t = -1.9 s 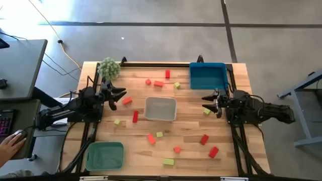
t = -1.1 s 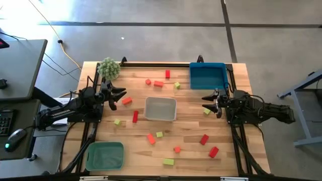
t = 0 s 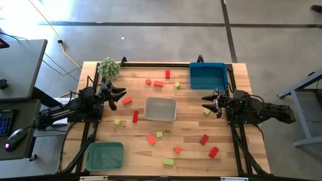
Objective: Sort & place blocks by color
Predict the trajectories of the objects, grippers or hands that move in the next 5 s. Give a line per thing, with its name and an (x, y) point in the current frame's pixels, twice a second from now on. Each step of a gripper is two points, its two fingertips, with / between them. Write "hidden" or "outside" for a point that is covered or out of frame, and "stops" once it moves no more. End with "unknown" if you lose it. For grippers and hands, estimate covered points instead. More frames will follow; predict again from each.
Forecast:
robot's right gripper: (202, 105)/(201, 99) (202, 105)/(201, 99) (202, 105)/(201, 99) (202, 105)/(201, 99) (202, 105)/(201, 99) (202, 99)/(202, 96) (212, 88)/(210, 85) (211, 84)/(212, 83) (203, 92)/(207, 95) (203, 99)/(209, 102) (205, 104)/(212, 107)

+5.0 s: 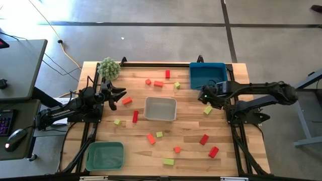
green rectangular block: (208, 110) (208, 110) (208, 110) (208, 110) (208, 110) (207, 110) hidden hidden hidden (206, 75) (204, 79)
robot's left gripper: (126, 90)/(127, 92) (126, 90)/(127, 92) (126, 90)/(127, 92) (126, 90)/(127, 92) (126, 90)/(127, 92) (126, 90)/(127, 92) (126, 90)/(127, 92) (126, 89)/(126, 91) (124, 85)/(125, 87) stops
robot's right gripper: (205, 104)/(212, 107) (205, 108)/(213, 110) (204, 108)/(211, 111) (206, 109)/(213, 112) (205, 109)/(211, 112) (207, 110)/(209, 111) (199, 107)/(202, 108) (193, 88)/(196, 89) (202, 67)/(206, 66) (204, 76)/(207, 75) (202, 79)/(206, 78)

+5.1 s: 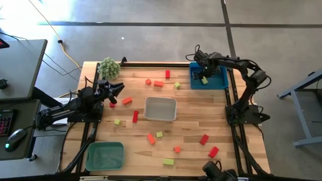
orange rectangular block: (127, 101) (127, 101) (127, 101) (127, 101) (127, 101) (127, 101) (127, 101) (125, 101) (120, 104) (111, 115) (106, 139)
robot's left gripper: (124, 84)/(125, 86) (122, 82)/(124, 86) (122, 85)/(125, 89) (126, 91)/(129, 96) (126, 96)/(129, 100) (125, 98)/(128, 102) (125, 100)/(127, 103) (125, 101)/(127, 103) (123, 103)/(125, 105) (110, 123)/(112, 126) (102, 143)/(103, 145)
robot's right gripper: (201, 79)/(206, 78) (199, 70)/(205, 70) (194, 60)/(199, 60) (190, 61)/(196, 61) (190, 62)/(196, 62) (190, 62)/(196, 62) (190, 62)/(195, 62) (188, 65)/(193, 64) (182, 73)/(187, 71) (179, 90)/(182, 86) (186, 107)/(188, 102)

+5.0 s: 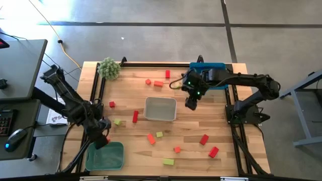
orange rectangular block: (106, 139) (107, 149) (112, 155) (115, 158) stops
red rectangular block: (204, 139) (204, 139) (204, 139) (204, 139) (204, 139) hidden hidden hidden hidden hidden (162, 102)
robot's left gripper: (102, 143)/(103, 145) (102, 152)/(103, 155) (101, 154)/(104, 158) (102, 158)/(104, 163) (105, 167)/(105, 172) (107, 166)/(107, 171) (111, 163)/(111, 168) (120, 156)/(121, 160) (134, 141)/(135, 145) (141, 128)/(143, 131) (143, 112)/(145, 115)
robot's right gripper: (186, 107)/(188, 102) (197, 121)/(197, 115) (204, 130)/(201, 123) (208, 137)/(204, 130) (208, 142)/(204, 136) (207, 143)/(203, 137) (206, 142)/(202, 136) (204, 140)/(202, 137) (190, 132)/(189, 129) (171, 112)/(171, 109) (161, 105)/(162, 102)

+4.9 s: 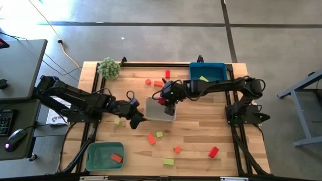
red rectangular block: (163, 102) (162, 106) (162, 109) stops
robot's left gripper: (144, 115)/(146, 119) (137, 99)/(140, 103) (136, 91)/(139, 96) (135, 86)/(137, 90) (129, 87)/(132, 91) (125, 91)/(129, 95) (118, 101)/(122, 104) (114, 114)/(119, 117) (113, 118)/(118, 120) (115, 119)/(120, 121) (114, 120)/(119, 122)
robot's right gripper: (161, 104)/(162, 101) (162, 109)/(162, 106) (161, 109)/(163, 104) (159, 109)/(162, 104) (154, 99)/(157, 93) (158, 93)/(161, 86) (161, 94)/(163, 87) stops

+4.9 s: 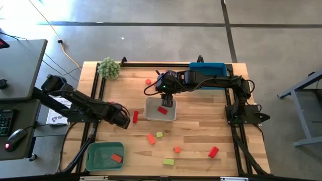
green cube: hidden hidden hidden hidden (140, 107) (143, 99) (144, 93) (144, 92) (146, 91) hidden hidden
robot's left gripper: (115, 120)/(120, 122) (114, 121)/(119, 123) (118, 122)/(121, 124) (132, 117)/(133, 119) (140, 108)/(141, 109) (145, 99)/(145, 100) (146, 93)/(145, 94) (146, 93)/(145, 94) (147, 92)/(146, 94) (147, 83)/(146, 86) (145, 76)/(145, 80)
robot's right gripper: (161, 94)/(162, 87) (161, 94)/(162, 87) (161, 94)/(162, 87) (160, 100)/(161, 93) (153, 106)/(152, 98) (148, 102)/(148, 94) (144, 98)/(144, 90) (144, 95)/(144, 90) (146, 95)/(147, 90) (158, 83)/(159, 79) (175, 70)/(177, 67)

